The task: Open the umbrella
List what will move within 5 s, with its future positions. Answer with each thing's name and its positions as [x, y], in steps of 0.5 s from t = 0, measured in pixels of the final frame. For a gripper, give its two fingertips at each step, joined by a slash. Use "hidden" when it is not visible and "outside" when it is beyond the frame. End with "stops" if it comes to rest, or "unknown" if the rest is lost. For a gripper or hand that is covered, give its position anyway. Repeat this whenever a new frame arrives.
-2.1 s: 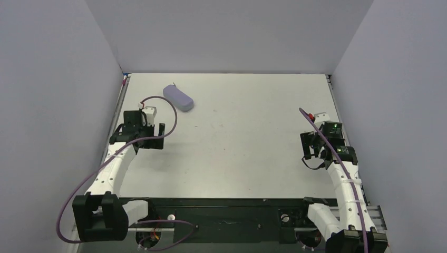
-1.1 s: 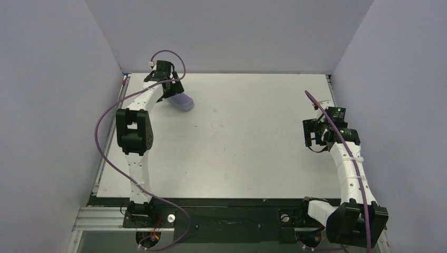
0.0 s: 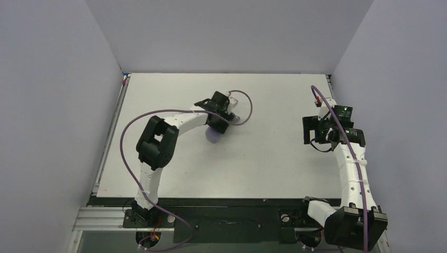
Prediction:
lavender zippered umbrella case: [221, 128] [240, 155] [237, 155] [237, 155] [238, 154] [238, 153] [239, 153] [240, 153] [250, 154] [259, 157] [258, 158]
robot's left gripper: [215, 128]/[223, 133] [225, 149]/[227, 166] [201, 130]/[212, 145] [210, 151]/[215, 152] [237, 140]/[240, 141] [219, 127]/[231, 127] [172, 101]/[188, 106] [172, 111]/[187, 117] [188, 129]/[196, 136] [222, 164]/[224, 173] [232, 164]/[233, 169]
robot's right gripper: [304, 138]/[325, 136] [297, 145]/[316, 142] [268, 142]/[283, 138] [247, 150]/[256, 146] [246, 163]/[254, 159] [250, 149]/[259, 136] [240, 150]/[241, 132] [242, 159]/[240, 144] [259, 159]/[257, 149] [267, 162]/[263, 151] [265, 162]/[261, 152]

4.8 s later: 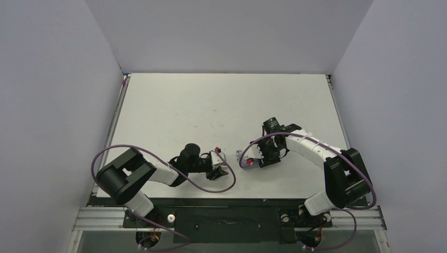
lavender zippered umbrella case: [258, 158] [258, 158] [258, 158] [255, 157] [250, 155] [248, 154] [248, 154] [248, 154] [247, 151] stops
robot's left gripper: [227, 166]/[228, 173] [235, 162]/[236, 167] [238, 161]/[238, 162] [237, 166]/[237, 166] [234, 160]/[234, 160] [233, 159]/[233, 159] [233, 158]/[233, 158] [236, 160]/[236, 160] stops
robot's right gripper: [265, 162]/[261, 152] [265, 163]/[260, 152] [265, 163]/[260, 153] [262, 163]/[260, 153] [254, 163]/[257, 154] [244, 163]/[253, 153] [237, 150]/[249, 145] [237, 144]/[241, 143] [240, 142]/[242, 142] [244, 136]/[256, 138] [245, 150]/[255, 152]

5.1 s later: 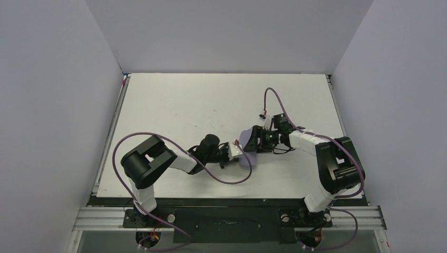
lavender zippered umbrella case: [247, 149] [244, 147] [244, 147] [250, 148] [252, 148] [252, 148] [257, 152] [258, 151] [258, 153] [258, 156] [251, 155]
robot's left gripper: [238, 160]/[238, 160] [233, 165]/[233, 165] [233, 165]/[233, 165] [232, 160]/[232, 160] [233, 157]/[233, 157] [233, 168]/[233, 168] [232, 157]/[232, 157] [234, 155]/[234, 155] [235, 153]/[235, 153] [232, 162]/[232, 162] [235, 163]/[235, 163]
robot's right gripper: [244, 151]/[251, 153] [244, 150]/[246, 151] [243, 149]/[248, 152] [251, 143]/[260, 140] [237, 153]/[240, 152] [238, 151]/[240, 151] [247, 150]/[250, 148] [244, 144]/[251, 139] [244, 148]/[244, 148] [244, 148]/[245, 148] [240, 142]/[241, 142]

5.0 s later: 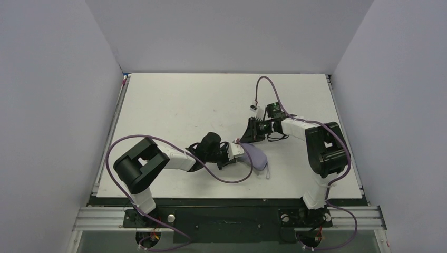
lavender zippered umbrella case: [251, 155] [244, 149] [244, 148] [243, 149] [238, 153] [234, 155] [230, 153] [234, 146] [234, 145] [229, 139] [218, 123]
lavender folding umbrella: hidden hidden hidden hidden [240, 153] [237, 155] [234, 152] [238, 133] [255, 116] [279, 116] [279, 123]
robot's left gripper: [235, 163]/[235, 163] [238, 163]/[238, 163] [225, 155]/[228, 162] [219, 158]/[222, 163] [221, 156]/[224, 161] [221, 156]/[225, 160] [210, 145]/[215, 150] [202, 139]/[211, 146] [227, 135]/[233, 153] [245, 154]/[246, 172] [213, 132]/[216, 139]
robot's right gripper: [240, 142]/[241, 143] [237, 136]/[238, 137] [243, 134]/[247, 135] [251, 141]/[253, 141] [241, 149]/[247, 147] [234, 155]/[242, 152] [232, 154]/[238, 151] [232, 133]/[237, 131] [253, 112]/[258, 113] [277, 119]/[282, 120] [278, 125]/[283, 125]

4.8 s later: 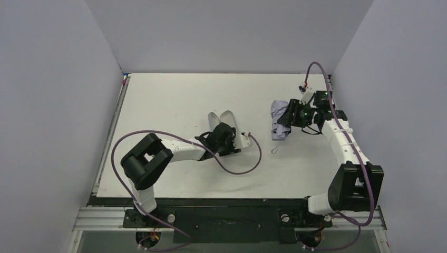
lavender zippered umbrella case: [224, 128] [207, 113] [203, 113] stops
lavender folding umbrella: [281, 120] [276, 127] [263, 113] [268, 85] [268, 81] [261, 81] [257, 79] [254, 76] [254, 71] [257, 65] [258, 62]
robot's left gripper: [226, 138]/[229, 147] [190, 120]/[196, 131] [197, 103]/[209, 118] [228, 113]/[236, 126] [249, 125]/[254, 140] [254, 122]/[257, 136] [255, 126]/[255, 126] [247, 132]/[247, 132] [235, 128]/[235, 128] [225, 133]/[225, 133] [218, 108]/[225, 120]
robot's right gripper: [278, 122]/[283, 123] [274, 129]/[279, 129] [260, 115]/[265, 114] [267, 84]/[273, 84] [264, 84]/[270, 84] [263, 82]/[268, 80] [254, 84]/[259, 82] [254, 74]/[260, 73] [260, 58]/[265, 60] [263, 49]/[267, 51] [266, 48]/[271, 50]

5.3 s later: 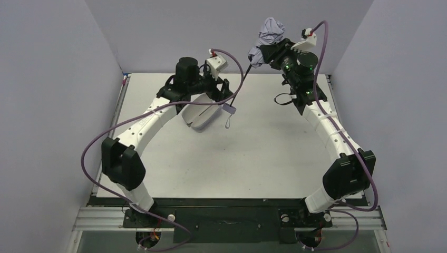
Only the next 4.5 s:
lavender folding umbrella: [256, 62] [247, 62] [249, 61] [249, 66] [248, 70] [248, 72] [250, 67] [252, 69] [253, 75] [255, 70]
robot's left gripper: [223, 83]/[234, 95] [227, 93]/[231, 98] [222, 97]/[225, 101] [219, 109]/[222, 112] [220, 114]/[222, 117] [218, 116]/[221, 119] [223, 114]/[223, 114] [226, 111]/[226, 112] [222, 130]/[222, 130] [223, 129]/[223, 130]
robot's right gripper: [261, 46]/[266, 48] [252, 48]/[257, 50] [256, 45]/[261, 47] [258, 48]/[263, 50] [258, 51]/[263, 54] [259, 54]/[263, 56] [260, 50]/[265, 52] [263, 48]/[267, 50] [266, 50]/[270, 53] [269, 43]/[273, 46]

